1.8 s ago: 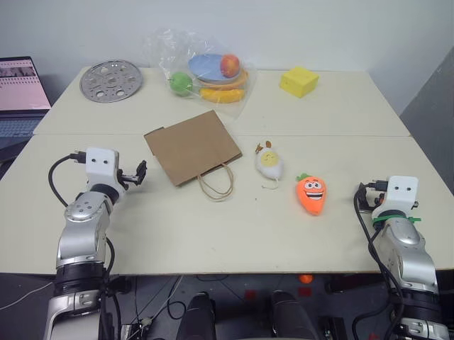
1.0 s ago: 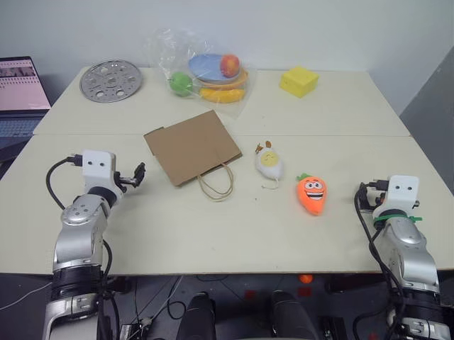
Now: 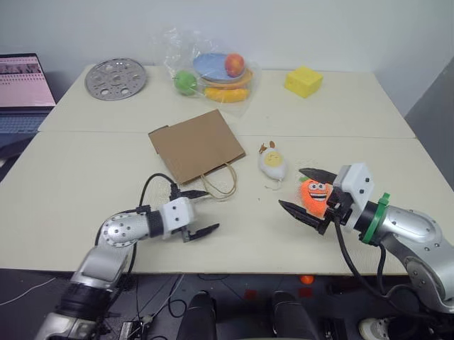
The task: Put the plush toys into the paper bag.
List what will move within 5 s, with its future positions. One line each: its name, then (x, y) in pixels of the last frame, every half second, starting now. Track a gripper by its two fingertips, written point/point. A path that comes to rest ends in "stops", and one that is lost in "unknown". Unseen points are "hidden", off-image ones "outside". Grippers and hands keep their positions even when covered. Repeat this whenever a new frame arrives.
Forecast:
brown paper bag: (197, 147) (198, 146) (199, 146) (202, 149) (202, 150) (202, 152) (201, 156) stops
left gripper: (209, 193)/(220, 225) (212, 184)/(220, 206) (215, 175)/(220, 186) (217, 159)/(219, 162) (213, 146)/(214, 148) (210, 134)/(211, 137) (190, 104)/(192, 107) (186, 114)/(190, 123) (210, 151)/(220, 174) (232, 149)/(243, 174) (236, 149)/(239, 158)
right gripper: (278, 200)/(299, 170) (278, 200)/(300, 171) (278, 199)/(301, 173) (275, 197)/(298, 173) (221, 185)/(247, 163) (186, 174)/(211, 156) (193, 177)/(217, 159) (197, 178)/(222, 161) stops

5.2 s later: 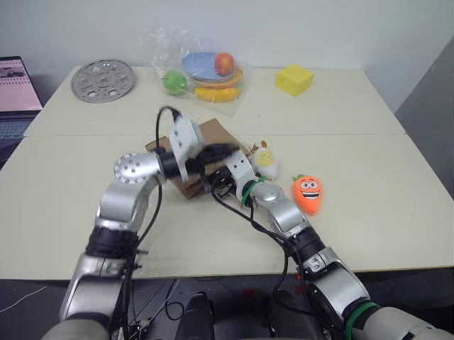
brown paper bag: (200, 158) (188, 142) (186, 149) (186, 140) (183, 140) (183, 140) (183, 140) (185, 142) (191, 146) (199, 148) (195, 149)
white and yellow egg plush: (265, 162) (262, 162) (263, 162) (265, 162) (263, 162) (266, 156) (272, 144) (236, 144) (206, 152) (205, 151) (198, 156)
left gripper: (237, 146)/(238, 149) (182, 35)/(184, 38) (187, 67)/(188, 70) (189, 76)/(191, 80) (189, 79)/(191, 82) (189, 79)/(190, 82) (190, 80)/(192, 84) (202, 86)/(204, 90) (220, 95)/(222, 99) (231, 101)/(232, 104) (223, 103)/(224, 107)
right gripper: (199, 178)/(223, 161) (213, 181)/(228, 169) (217, 174)/(239, 159) (240, 135)/(267, 117) (253, 156)/(277, 144) (262, 163)/(279, 153) (273, 154)/(282, 148) (238, 153)/(247, 144) (209, 161)/(217, 149) (206, 160)/(214, 148) (192, 161)/(212, 143)

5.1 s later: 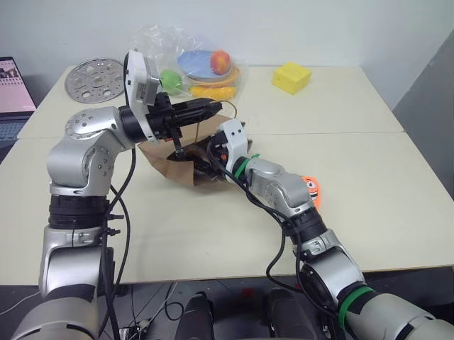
brown paper bag: (194, 149) (198, 149) (200, 149) (201, 149) (201, 149) (201, 150) (201, 152) (200, 154) (199, 154) (202, 152) (220, 150)
orange carrot plush: (306, 194) (306, 194) (308, 193) (300, 184) (254, 151) (231, 161) (227, 159) (222, 158) (221, 158) (223, 155) (235, 144)
left gripper: (221, 103)/(222, 107) (210, 99)/(211, 102) (208, 99)/(210, 103) (208, 100)/(209, 104) (210, 101)/(211, 104) (215, 101)/(217, 105) (217, 104)/(219, 108) (219, 108)/(221, 111) (219, 108)/(220, 112) (216, 103)/(217, 107) (207, 87)/(209, 90)
right gripper: (188, 161)/(211, 142) (237, 171)/(262, 150) (284, 189)/(302, 176) (300, 191)/(311, 184) (258, 157)/(266, 149) (236, 166)/(246, 158) (234, 170)/(251, 158) (232, 174)/(256, 157) (245, 183)/(258, 174) (252, 173)/(255, 171) (259, 135)/(261, 132)

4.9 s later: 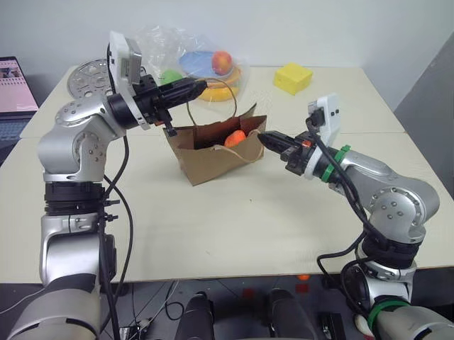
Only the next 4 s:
brown paper bag: (216, 147) (233, 163) (234, 163) (238, 162) (239, 162) (240, 162) (240, 162) (246, 164) (253, 189)
orange carrot plush: (235, 144) hidden (246, 156) (249, 156) hidden hidden hidden hidden hidden
left gripper: (206, 82)/(207, 86) (214, 104)/(215, 108) (179, 118)/(197, 136) (178, 151)/(197, 177) (190, 145)/(210, 173) (201, 143)/(222, 169) (210, 157)/(216, 162) (216, 159)/(219, 162) (220, 168)/(223, 175)
right gripper: (258, 136)/(260, 133) (265, 132)/(268, 130) (277, 142)/(300, 128) (293, 180)/(315, 156) (295, 185)/(313, 154) (295, 183)/(314, 154) (296, 182)/(315, 153) (309, 173)/(328, 144) (333, 189)/(345, 155)

